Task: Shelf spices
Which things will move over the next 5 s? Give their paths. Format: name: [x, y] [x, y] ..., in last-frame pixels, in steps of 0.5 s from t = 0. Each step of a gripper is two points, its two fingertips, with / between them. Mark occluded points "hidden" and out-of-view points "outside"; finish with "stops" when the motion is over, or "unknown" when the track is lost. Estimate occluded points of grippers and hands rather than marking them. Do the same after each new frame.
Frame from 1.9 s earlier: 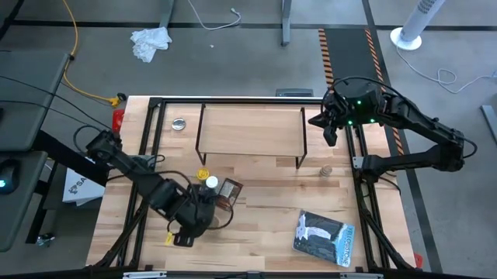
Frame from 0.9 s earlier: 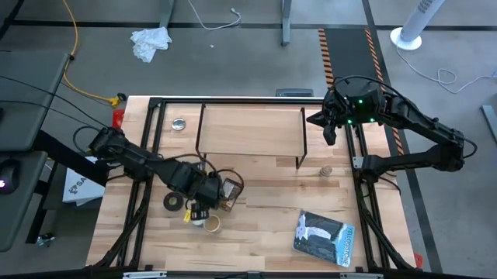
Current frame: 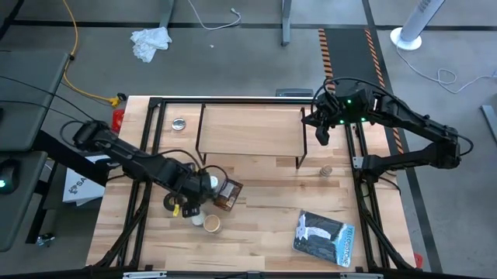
yellow-lidded spice jar: hidden hidden hidden hidden hidden hidden hidden [222, 123] hidden [207, 124] [207, 125]
robot's left gripper: [197, 187]/[198, 202] [198, 169]/[197, 184] [202, 165]/[196, 179] [206, 166]/[198, 178] [207, 168]/[200, 181] [205, 171]/[200, 181] [195, 162]/[191, 174] [210, 115]/[212, 128] [212, 110]/[220, 118] [202, 115]/[212, 121] [198, 117]/[209, 125]

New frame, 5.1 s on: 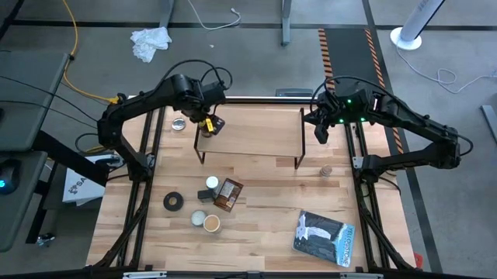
robot's left gripper: [198, 117]/[210, 125] [202, 110]/[213, 119] [211, 156]/[214, 172] [194, 195]/[195, 211] [207, 201]/[209, 217] [210, 219]/[210, 236] [213, 224]/[213, 240] [219, 222]/[220, 237] [218, 216]/[218, 234] [209, 206]/[215, 229] [200, 218]/[206, 241]
robot's right gripper: [301, 119]/[301, 119] [301, 119]/[301, 119] [301, 121]/[301, 121] [292, 156]/[291, 146] [285, 184]/[281, 166] [285, 183]/[281, 165] [284, 183]/[281, 165] [284, 183]/[281, 165] [284, 182]/[281, 164] [283, 179]/[281, 161] [282, 175]/[280, 157]

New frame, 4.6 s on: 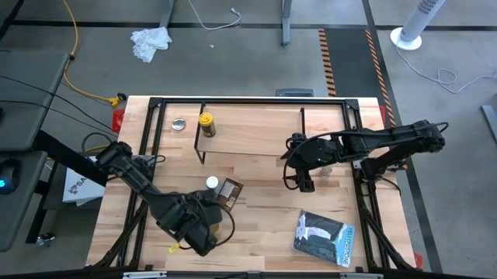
tan-lidded spice canister: [212, 225] hidden hidden hidden hidden hidden [231, 128] [228, 126] stops
robot's left gripper: [206, 209]/[212, 233] [199, 218]/[205, 241] [212, 214]/[214, 237] [209, 216]/[209, 239] [215, 216]/[216, 238] [211, 219]/[211, 234] [221, 139]/[226, 156] [219, 109]/[228, 120] [225, 115]/[233, 127] [224, 114]/[233, 126] [221, 109]/[231, 122]
robot's right gripper: [283, 178]/[281, 160] [282, 175]/[280, 157] [282, 175]/[281, 157] [282, 175]/[281, 157] [282, 175]/[281, 157] [282, 175]/[281, 157] [293, 170]/[293, 152] [296, 167]/[298, 150] stops

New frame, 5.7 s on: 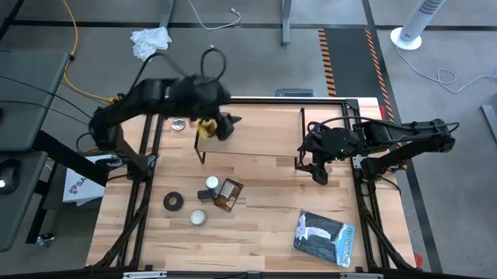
white-capped spice bottle: [212, 185] [212, 185] hidden hidden hidden hidden [212, 185] hidden [229, 181] [239, 120] hidden
robot's left gripper: [232, 103]/[241, 118] [216, 170]/[219, 190] [207, 186]/[219, 199] [205, 168]/[220, 175] [206, 176]/[220, 181] [207, 177]/[221, 182] [206, 180]/[220, 187] [206, 182]/[217, 187] [220, 176]/[227, 182] [230, 117]/[237, 124] [238, 121]/[243, 130]

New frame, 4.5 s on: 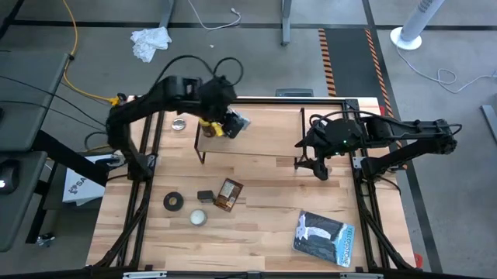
robot's left gripper: [230, 117]/[237, 124] [238, 121]/[243, 130] [238, 118]/[243, 130] [240, 110]/[246, 125] [224, 141]/[226, 158] [206, 204]/[209, 218] [199, 190]/[203, 204] [199, 186]/[200, 199] [204, 187]/[202, 199] [207, 188]/[207, 200] [222, 192]/[222, 198]
robot's right gripper: [294, 164]/[295, 147] [294, 164]/[295, 147] [292, 162]/[293, 146] [291, 162]/[292, 145] [290, 160]/[291, 143] [291, 166]/[289, 149] [278, 198]/[272, 179] [268, 195]/[267, 178] [264, 187]/[267, 171] [264, 187]/[267, 171] [268, 186]/[270, 170]

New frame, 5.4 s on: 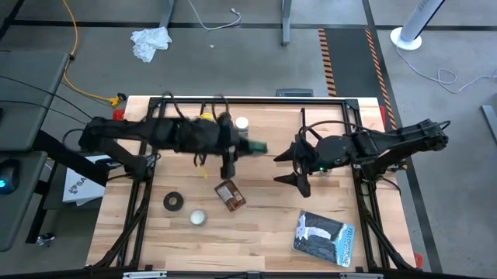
dark green spice tin: [255, 147] [257, 153] [268, 157] [268, 152] [262, 142] [256, 131] [266, 129] [264, 131] stops
robot's left gripper: [251, 145]/[252, 154] [255, 151]/[255, 158] [266, 152]/[266, 160] [266, 150]/[266, 158] [247, 145]/[247, 157] [213, 123]/[217, 134] [218, 138]/[222, 148] [217, 137]/[222, 146] stops
robot's right gripper: [274, 179]/[274, 161] [271, 164]/[273, 144] [266, 169]/[266, 150] [262, 160]/[263, 150] [266, 159]/[266, 153] [256, 139]/[258, 133] [260, 133]/[263, 130] [258, 133]/[262, 129] [257, 135]/[262, 128] [267, 129]/[272, 121] [279, 125]/[279, 124]

